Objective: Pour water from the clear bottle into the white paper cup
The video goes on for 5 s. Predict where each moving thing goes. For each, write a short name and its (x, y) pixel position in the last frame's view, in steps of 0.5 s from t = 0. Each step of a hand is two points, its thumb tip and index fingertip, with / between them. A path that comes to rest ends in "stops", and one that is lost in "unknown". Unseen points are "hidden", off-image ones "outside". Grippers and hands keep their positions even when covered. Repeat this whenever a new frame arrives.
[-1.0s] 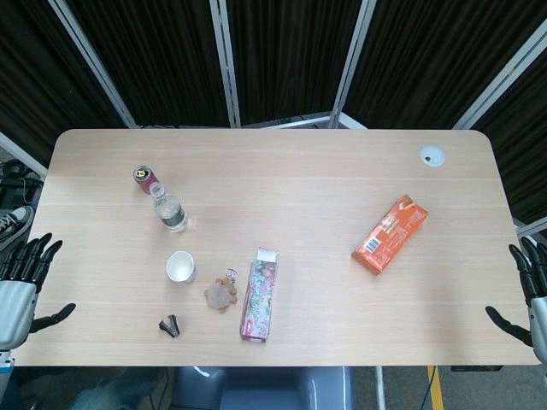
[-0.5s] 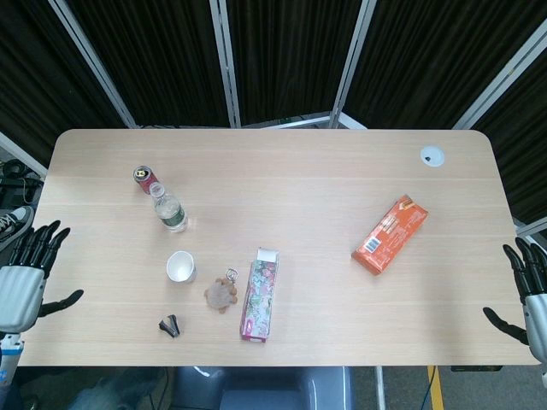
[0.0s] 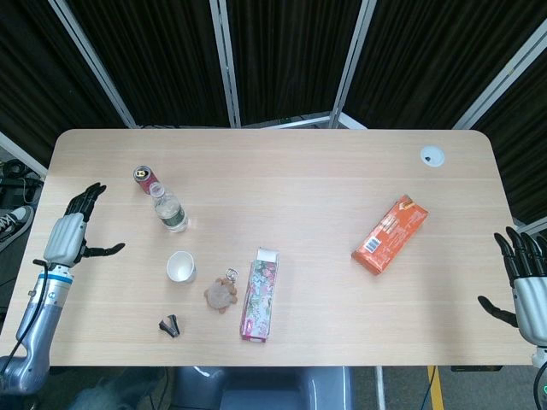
clear plastic water bottle: (169, 209) (169, 209) (170, 209) (172, 208) (174, 208) (170, 208) (157, 211) (139, 226) (136, 236) (133, 235) (132, 231)
left robot hand: (125, 244)/(106, 186) (145, 229)/(129, 176) (175, 228)/(164, 177) (188, 224)/(176, 180) (192, 218)/(188, 192) (185, 211)/(186, 204) (173, 219)/(175, 211) (152, 238)/(156, 225) (141, 250)/(151, 228) (136, 251)/(150, 225) (133, 249)/(150, 221)
right robot hand: (479, 297)/(495, 233) (480, 293)/(495, 230) (483, 292)/(499, 229) (482, 293)/(497, 231) (482, 292)/(497, 231) (482, 294)/(497, 232) (481, 295)/(497, 232) (484, 295)/(502, 232) (487, 295)/(505, 232) stops

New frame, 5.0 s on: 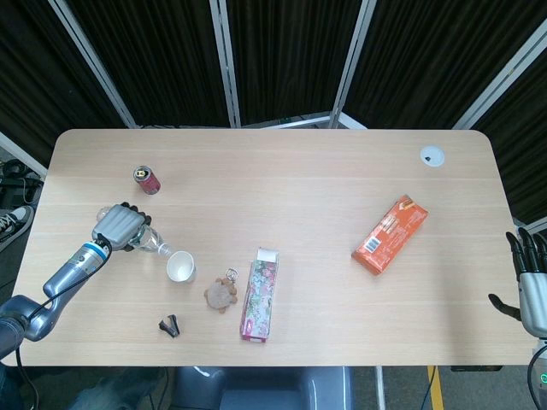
clear plastic water bottle: (132, 231) (134, 230) (134, 229) (134, 228) (137, 229) (142, 230) (147, 222) (151, 217) (158, 223) (161, 227) (161, 231)
left robot hand: (133, 249)/(150, 221) (135, 247)/(153, 220) (134, 247)/(153, 219) (134, 246)/(154, 218) (137, 248)/(155, 220) (146, 245)/(158, 221) (160, 231)/(164, 216) (167, 218)/(169, 212) (173, 224)/(175, 218) (177, 229)/(178, 217) (177, 239)/(168, 197)

